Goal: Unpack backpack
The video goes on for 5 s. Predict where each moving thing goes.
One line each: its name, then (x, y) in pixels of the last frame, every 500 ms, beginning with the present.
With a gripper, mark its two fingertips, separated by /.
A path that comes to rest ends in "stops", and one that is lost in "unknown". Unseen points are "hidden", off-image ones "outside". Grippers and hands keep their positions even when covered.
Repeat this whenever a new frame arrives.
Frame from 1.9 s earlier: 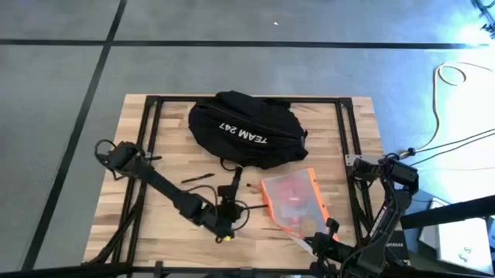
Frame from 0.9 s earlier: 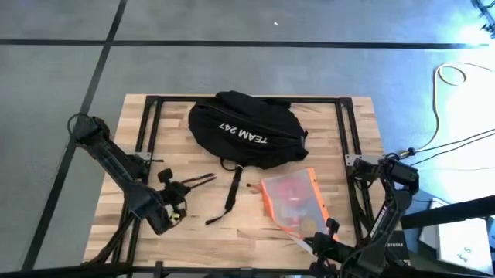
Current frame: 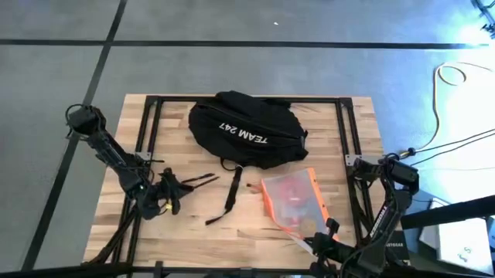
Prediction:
left gripper: (195, 188)/(194, 186) (190, 187)/(189, 185) (189, 188)/(188, 185) (189, 189)/(187, 184) (193, 189)/(189, 181) (219, 201)/(216, 193) (258, 221)/(258, 215) (267, 221)/(268, 213) (270, 213)/(270, 203) (274, 210)/(274, 197) (277, 215)/(277, 202)

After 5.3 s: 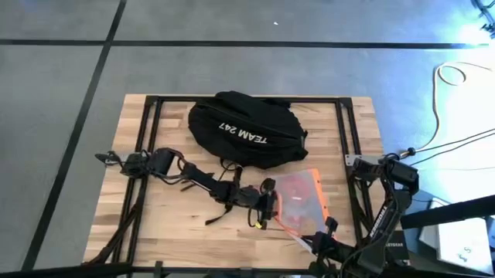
orange-trimmed mesh pouch: (299, 210) (303, 212) (305, 214) (306, 218) (306, 218) (308, 217) (309, 217) stops
small pink eraser: (295, 221) (300, 223) (303, 225) (305, 226) (305, 226) hidden hidden hidden hidden hidden hidden
left gripper: (279, 214)/(279, 202) (285, 221)/(283, 206) (287, 226)/(283, 210) (285, 226)/(282, 212) (285, 224)/(283, 208) (288, 226)/(286, 212) (289, 225)/(288, 210) (289, 226)/(289, 211) (290, 230)/(290, 216) (294, 232)/(295, 220) (298, 235)/(299, 224)
right gripper: (301, 238)/(302, 236) (311, 243)/(313, 241) (318, 242)/(319, 239) (326, 243)/(328, 241) (321, 241)/(323, 239) (291, 225)/(296, 219) (283, 225)/(290, 212) (278, 223)/(287, 208) (281, 221)/(289, 211) (284, 223)/(290, 215) (287, 225)/(291, 219)

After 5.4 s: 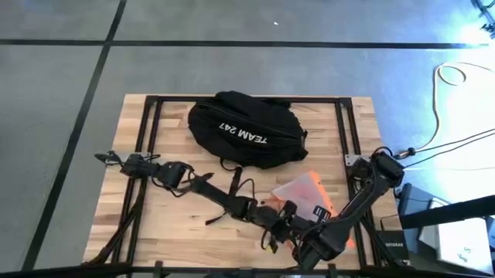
left gripper: (301, 237)/(302, 227) (303, 236)/(305, 226) (304, 234)/(306, 223) (304, 236)/(306, 222) (305, 235)/(307, 221) (305, 233)/(307, 219) (306, 230)/(307, 220) (307, 227)/(308, 220) (304, 222)/(305, 216) (298, 215)/(299, 209) (288, 211)/(289, 205)
right gripper: (289, 226)/(292, 222) (289, 227)/(292, 223) (284, 228)/(287, 224) (282, 228)/(284, 225) (282, 228)/(284, 225) (282, 228)/(284, 225) (281, 228)/(283, 225) (280, 228)/(282, 226) stops

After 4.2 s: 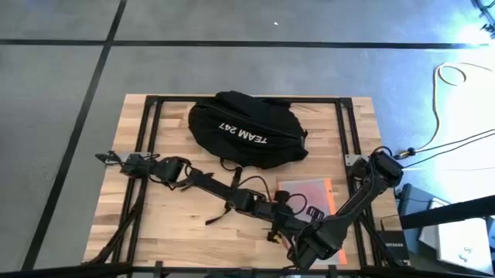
small pink eraser: hidden (295, 208) (289, 208) (287, 208) (278, 208) (261, 206) (258, 212) stops
left gripper: (302, 219)/(303, 214) (295, 212)/(295, 205) (288, 211)/(289, 205) (286, 211)/(287, 205) (278, 211)/(279, 205) (264, 206)/(265, 201) (260, 208)/(260, 205) (256, 208)/(255, 205) (254, 213)/(257, 198) (258, 219)/(260, 198) (258, 218)/(261, 198)

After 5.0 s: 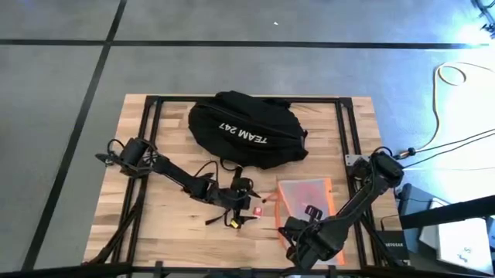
small pink eraser: (258, 212) (258, 212) (258, 211) (258, 210) (258, 209) (258, 208) (257, 208) (256, 210) (248, 209) (220, 195) (206, 186)
left gripper: (258, 218)/(261, 198) (257, 219)/(262, 199) (258, 220)/(262, 200) (259, 218)/(262, 200) (259, 217)/(261, 200) (259, 216)/(261, 201) (259, 214)/(260, 203) (257, 217)/(259, 205) (249, 216)/(251, 203) (220, 201)/(222, 190) (208, 192)/(209, 180)

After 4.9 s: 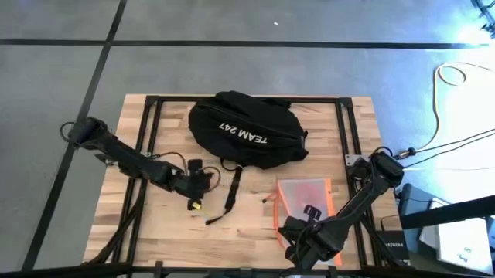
orange-trimmed mesh pouch: (309, 222) (309, 222) (309, 222) (309, 222) (309, 222) (309, 222) (309, 222) (306, 223) (302, 225) (297, 227) (293, 230)
left gripper: (208, 192)/(210, 180) (208, 193)/(208, 180) (207, 194)/(207, 181) (208, 195)/(207, 181) (208, 196)/(207, 182) (208, 196)/(208, 182) (210, 194)/(209, 180) (225, 202)/(225, 188) (247, 218)/(250, 205) (270, 234)/(274, 221) (279, 223)/(280, 212)

